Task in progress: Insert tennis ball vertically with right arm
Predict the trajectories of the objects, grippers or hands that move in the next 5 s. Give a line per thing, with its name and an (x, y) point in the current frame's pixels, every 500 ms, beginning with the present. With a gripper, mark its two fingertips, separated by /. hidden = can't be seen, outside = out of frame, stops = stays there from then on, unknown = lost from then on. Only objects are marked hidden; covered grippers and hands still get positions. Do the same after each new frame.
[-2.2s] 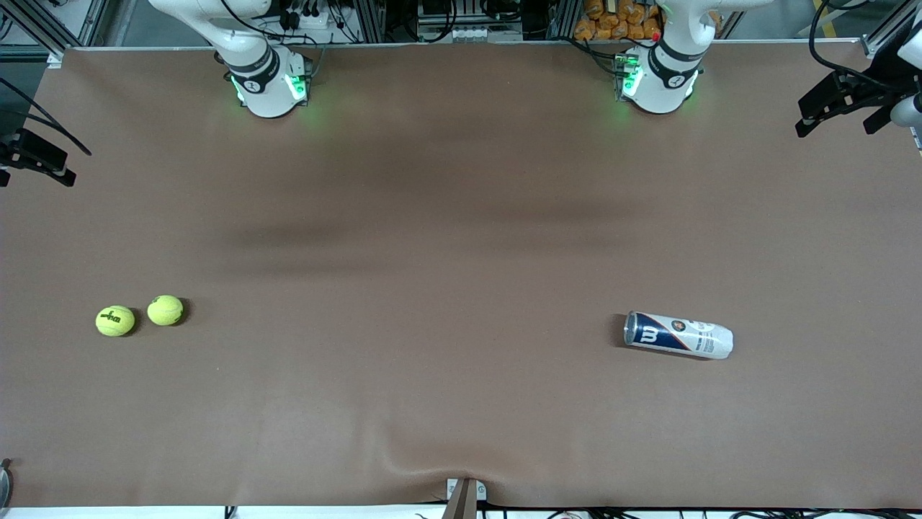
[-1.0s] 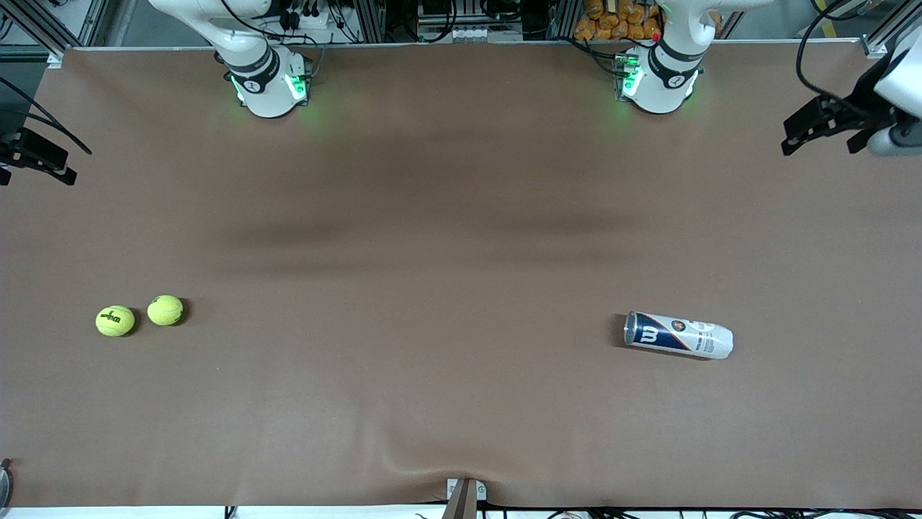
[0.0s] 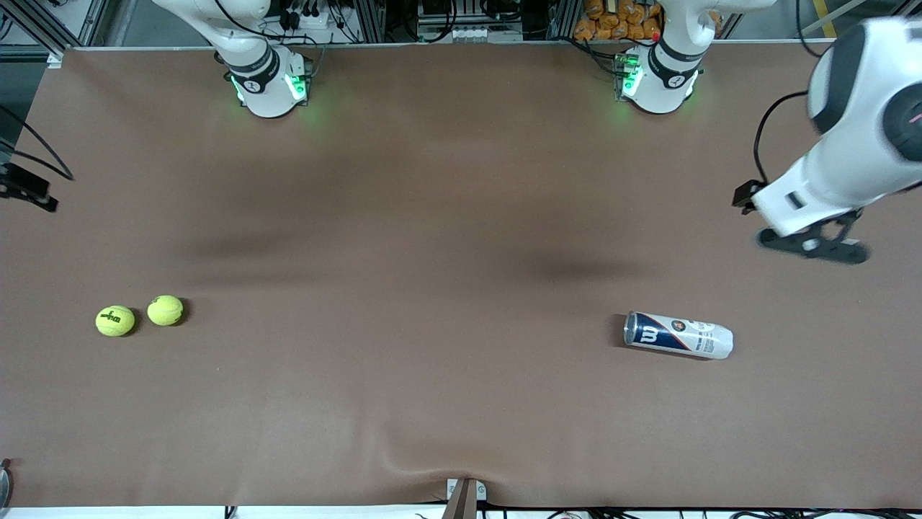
plain yellow tennis ball: (166, 310) (166, 310) (166, 310) (166, 310) (166, 310) (166, 310) (161, 308) (132, 277) (94, 236) (64, 207) (33, 177)
white and blue tennis ball can: (678, 336) (678, 336) (678, 336) (678, 336) (678, 336) (678, 337) (679, 350) (679, 355) (675, 356) (667, 358) (659, 360)
robot's left gripper: (748, 210)/(808, 219) (733, 255)/(773, 288) (700, 297)/(725, 335) (680, 304)/(697, 344) (679, 310)/(692, 350) (677, 319)/(689, 358) (676, 324)/(687, 363) (676, 330)/(686, 369) (672, 334)/(680, 372) (675, 342)/(681, 370) (667, 350)/(671, 374)
robot's right gripper: outside/(52, 206) (46, 244)/(97, 241) (90, 274)/(135, 272) (114, 292)/(156, 290) (137, 305)/(177, 303) (145, 309)/(183, 308) (152, 311)/(179, 310) (122, 278)/(152, 277) (77, 227)/(110, 224) (25, 174)/(62, 171) (11, 168)/(49, 165)

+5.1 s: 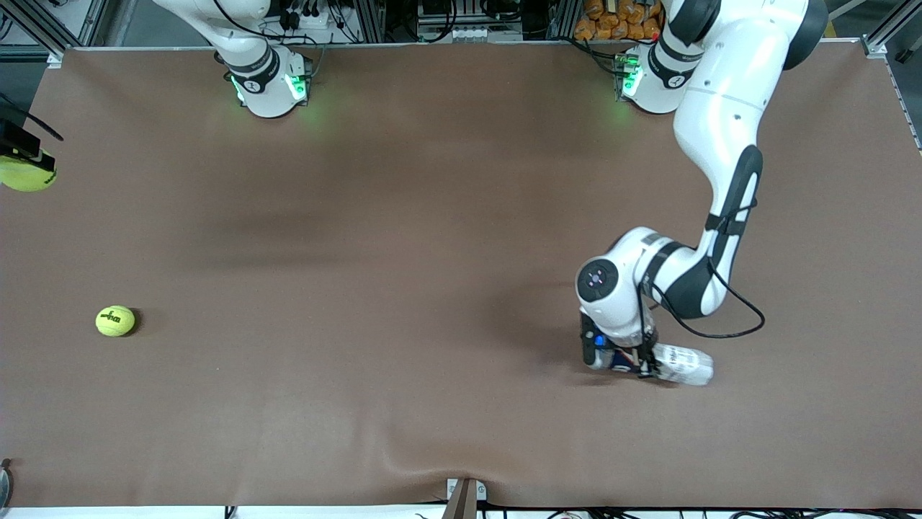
plain yellow tennis ball: (26, 170) (42, 176) (51, 180) (45, 180) (45, 180) (45, 180) (43, 180) (46, 188) (97, 211) (171, 241) (244, 269)
white and blue tennis ball can: (657, 360) (582, 331) (508, 308) (438, 298) (395, 287) (380, 278) stops
robot's left gripper: (654, 349)/(658, 373) (585, 319)/(592, 344) (505, 293)/(514, 317) (439, 290)/(451, 315) (378, 276)/(392, 299) (368, 275)/(383, 295) stops
robot's right gripper: (13, 169)/(52, 166) (40, 174)/(80, 170) (38, 179)/(79, 176) (31, 178)/(73, 176) (31, 178)/(73, 176) (31, 178)/(73, 176) (30, 178)/(72, 176) (29, 186)/(71, 185) (60, 193)/(100, 194) (157, 233)/(192, 240) (238, 261)/(269, 272)

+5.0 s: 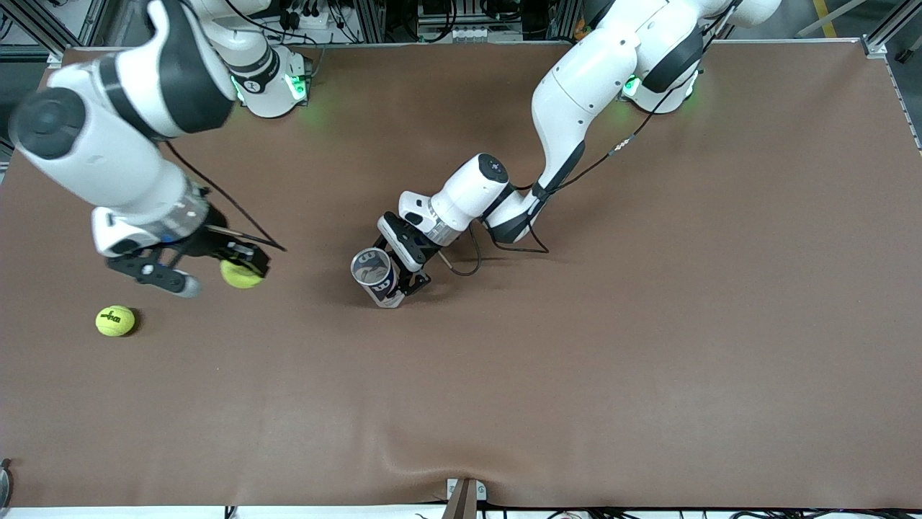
plain yellow tennis ball: (242, 270) (297, 265) (342, 263) (357, 267) (369, 270) (376, 276) (382, 285) stops
robot's right gripper: (235, 261)/(265, 272) (300, 256)/(328, 270) (332, 252)/(360, 265) (356, 256)/(383, 268) (356, 256)/(385, 270) (347, 250)/(386, 269) (252, 252)/(298, 263) (145, 269)/(192, 269) (56, 284)/(105, 275) (67, 300)/(114, 290) (73, 311)/(118, 302)

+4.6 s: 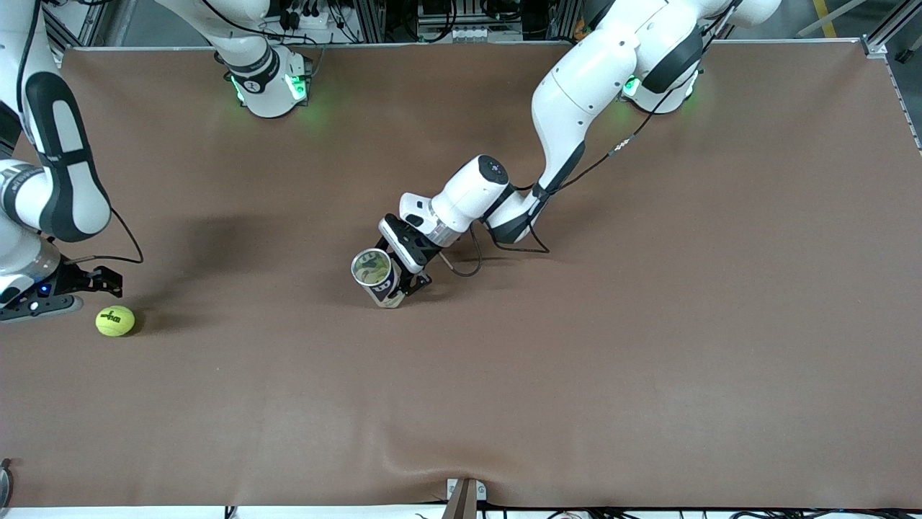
yellow tennis ball with black logo: (115, 320) (115, 320) (115, 320) (115, 322) (116, 320) (139, 295) (220, 274) (295, 260) (348, 266) (373, 267) (375, 267)
robot's right gripper: (70, 302)/(116, 293) (74, 312)/(119, 304) (84, 318)/(128, 310) (95, 321)/(125, 316) (99, 321)/(129, 315) (123, 288)/(151, 286) (208, 264)/(235, 272) (285, 248)/(309, 264) (343, 256)/(364, 274) (364, 252)/(386, 270) (362, 252)/(385, 271)

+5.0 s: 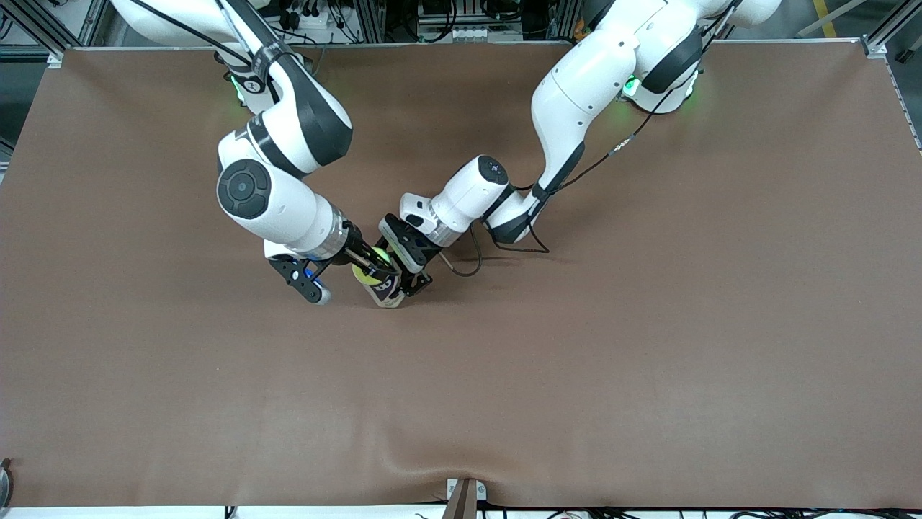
robot's left gripper: (373, 271)/(390, 296) (375, 270)/(393, 296) (376, 270)/(394, 296) (376, 270)/(395, 295) (377, 269)/(396, 296) (383, 269)/(405, 299) (388, 267)/(410, 298) (394, 250)/(419, 278) (415, 228)/(443, 254) (478, 248)/(515, 271) (574, 282)/(621, 296)
robot's right gripper: (363, 252)/(386, 271) (353, 250)/(384, 276) (339, 246)/(372, 271) (330, 245)/(366, 268) (282, 235)/(322, 255) (165, 204)/(214, 219) (65, 166)/(121, 176) (21, 205)/(81, 213) (15, 190)/(74, 197) outside/(59, 193) outside/(51, 190)

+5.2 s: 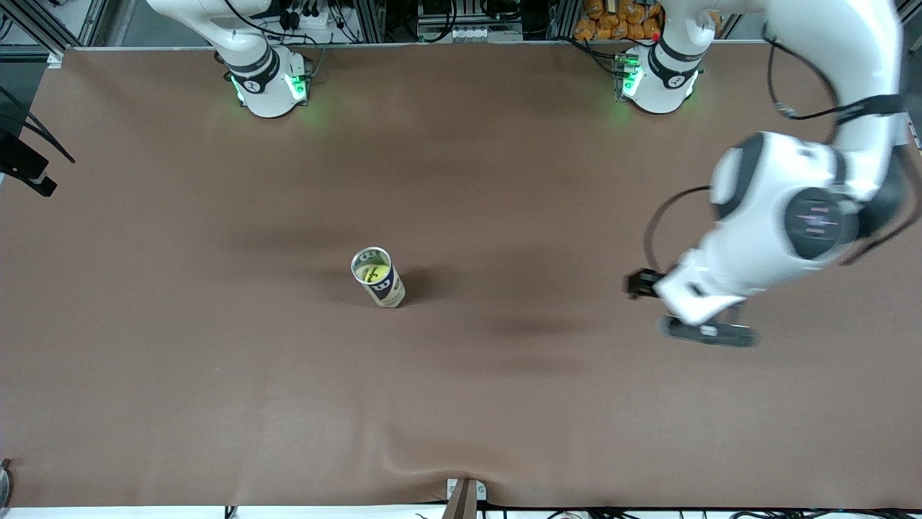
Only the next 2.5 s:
robot's left gripper: (629, 295)/(679, 303) (702, 277)/(755, 277) (753, 245)/(810, 244) (788, 198)/(851, 198) (815, 157)/(883, 158) (819, 145)/(888, 148)

